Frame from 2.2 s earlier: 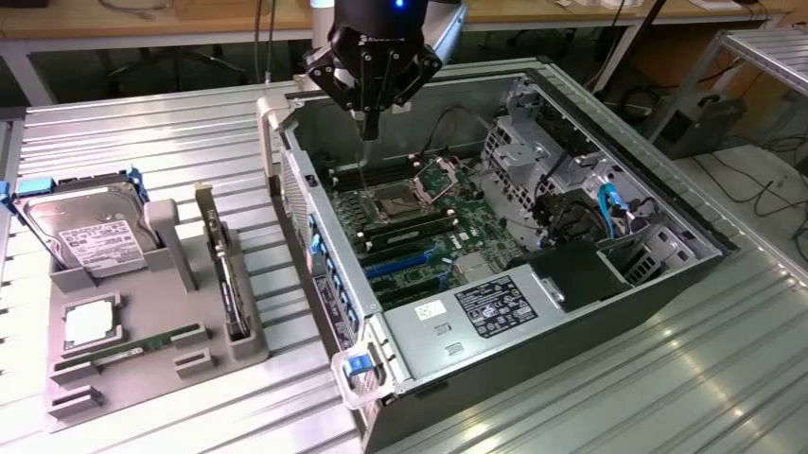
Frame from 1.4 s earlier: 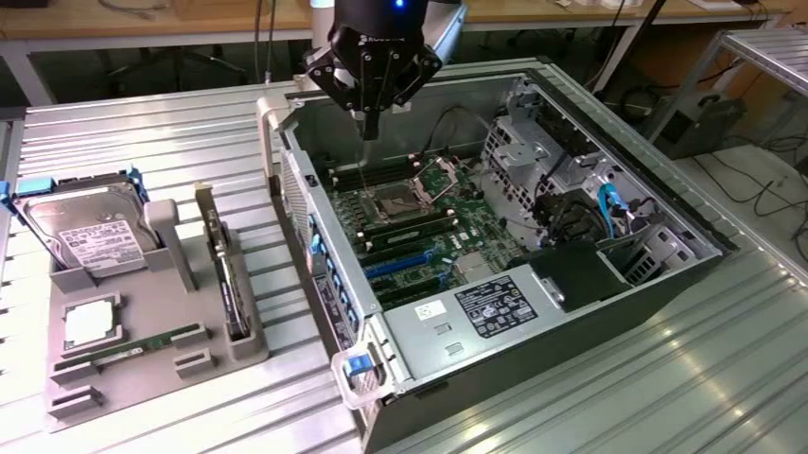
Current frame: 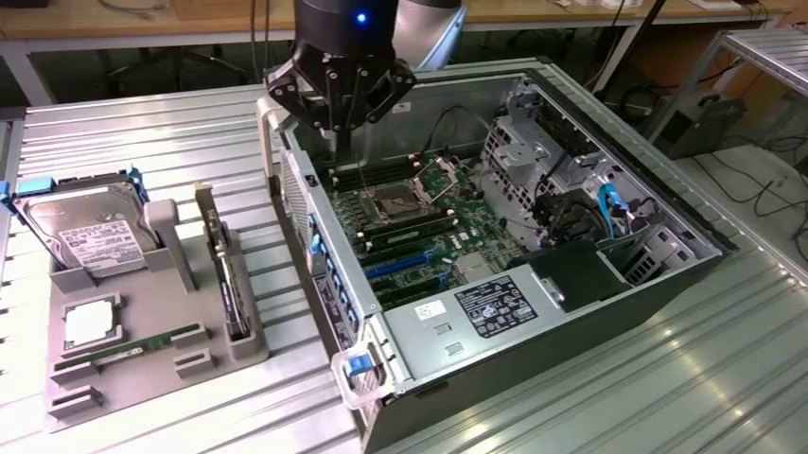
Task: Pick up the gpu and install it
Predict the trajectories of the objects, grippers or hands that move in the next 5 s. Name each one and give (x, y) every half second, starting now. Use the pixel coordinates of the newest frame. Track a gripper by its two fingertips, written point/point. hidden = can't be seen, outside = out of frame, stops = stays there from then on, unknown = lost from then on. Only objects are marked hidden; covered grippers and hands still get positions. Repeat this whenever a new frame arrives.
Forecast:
gripper: (339, 153)/(339, 153) (326, 162)/(325, 162) (311, 172)/(310, 172) (286, 185)/(286, 185) (259, 196)/(258, 197) (229, 209)/(228, 209) (216, 216)/(216, 216) stops

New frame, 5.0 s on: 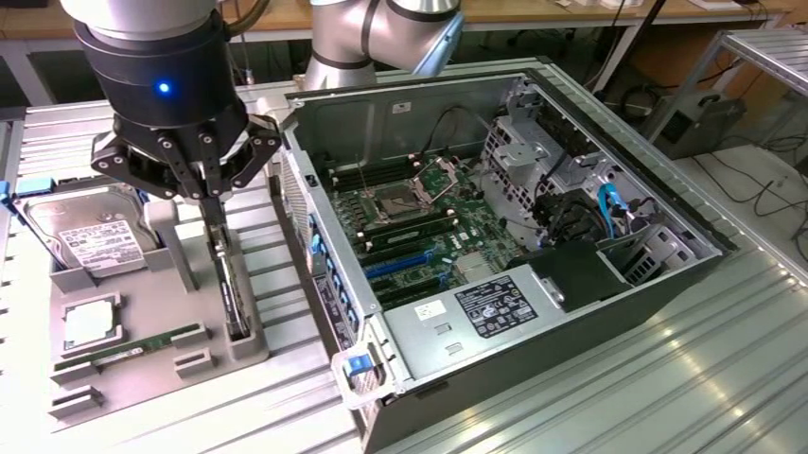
gripper: (216, 216)/(215, 216) (213, 221)/(212, 222) (220, 225)/(207, 227) (229, 230)/(200, 236) (229, 239)/(201, 244) (230, 241)/(201, 247) (230, 246)/(202, 252) (230, 253)/(203, 259) (231, 257)/(204, 263) stops

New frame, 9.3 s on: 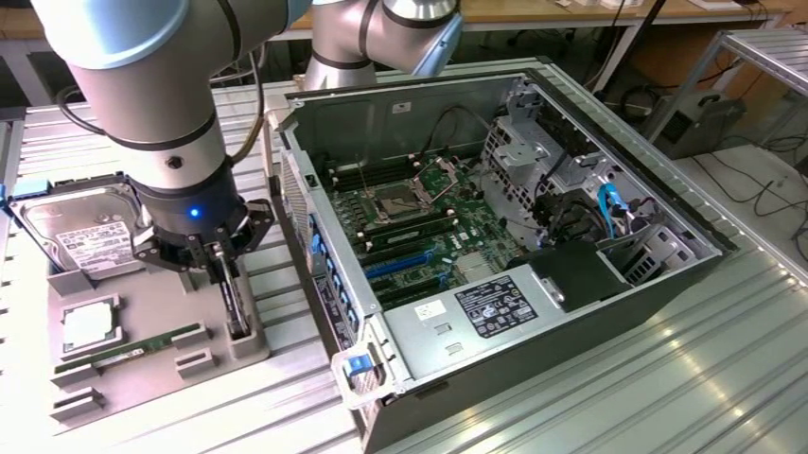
graphics card: (225, 271) (223, 267) (222, 264) (220, 260) (219, 256) (216, 246) (218, 232) (226, 216) (237, 198) (263, 174) (291, 153)
gripper: (229, 273)/(215, 277) (230, 273)/(215, 277) (229, 270)/(213, 274) (227, 264)/(212, 268) (225, 256)/(209, 261) (222, 241)/(206, 246) (223, 227)/(205, 232) (230, 209)/(212, 213) (243, 188)/(225, 193) (263, 164)/(245, 168) (295, 134)/(276, 138)

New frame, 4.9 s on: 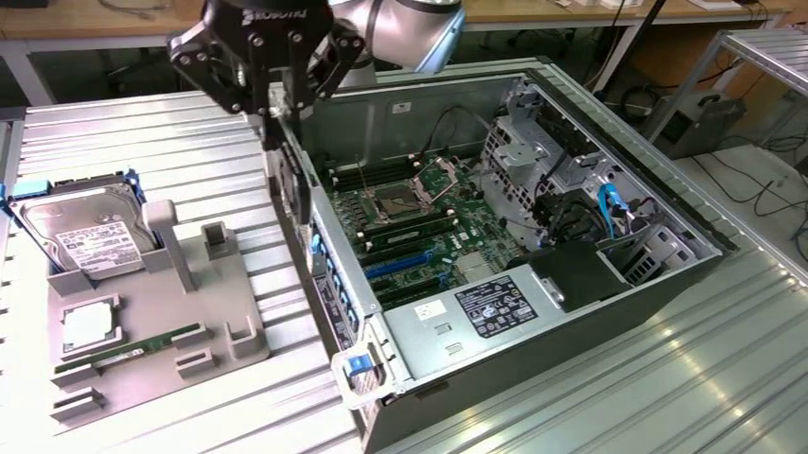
graphics card: (285, 155) (316, 144) (348, 136) (379, 134) (407, 134) (428, 136) (443, 139) (448, 143) (453, 147) stops
gripper: (288, 140)/(269, 144) (318, 123)/(299, 127) (350, 119)/(332, 121) (381, 116)/(365, 119) (405, 117)/(389, 119) (429, 119)/(415, 122) (446, 125)/(432, 127) (454, 133)/(440, 136) (461, 139)/(448, 141) stops

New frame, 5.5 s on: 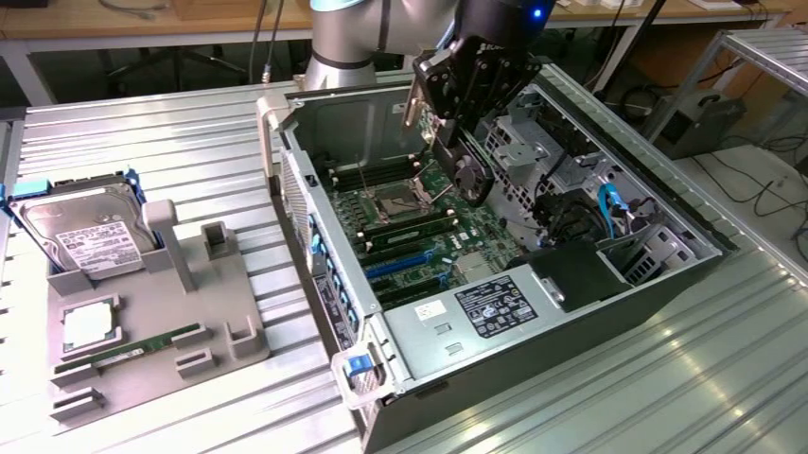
graphics card: (456, 149) (455, 149) (454, 149) (452, 148) (449, 148) (447, 148) (446, 148) (444, 148) (443, 149) stops

